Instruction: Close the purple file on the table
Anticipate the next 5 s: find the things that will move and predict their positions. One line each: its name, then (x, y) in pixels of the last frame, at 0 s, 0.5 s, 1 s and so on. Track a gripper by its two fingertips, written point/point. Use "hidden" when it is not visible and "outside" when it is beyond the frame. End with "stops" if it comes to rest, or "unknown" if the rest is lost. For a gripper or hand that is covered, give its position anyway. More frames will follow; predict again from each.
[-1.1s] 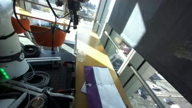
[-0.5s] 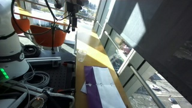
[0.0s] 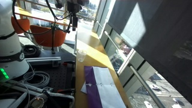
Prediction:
gripper: (74, 31)/(71, 24) (80, 46)/(77, 38) (98, 70)/(93, 59) (117, 81)/(111, 70) (121, 87)/(115, 76) (122, 91)/(116, 78) outside/(123, 93) outside/(119, 100) outside/(117, 102) outside/(119, 106) outside

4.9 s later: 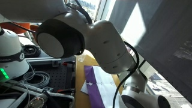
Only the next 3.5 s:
purple file folder: (103, 88) (107, 92) (113, 101) (106, 97) (105, 94) (104, 91) (103, 90) (102, 91)
gripper: outside (133, 106)/(133, 106) (146, 95)/(145, 95) (136, 89)/(136, 89) (133, 83)/(133, 83) (125, 75)/(123, 74) (125, 71)/(118, 66) (118, 73)/(111, 64)

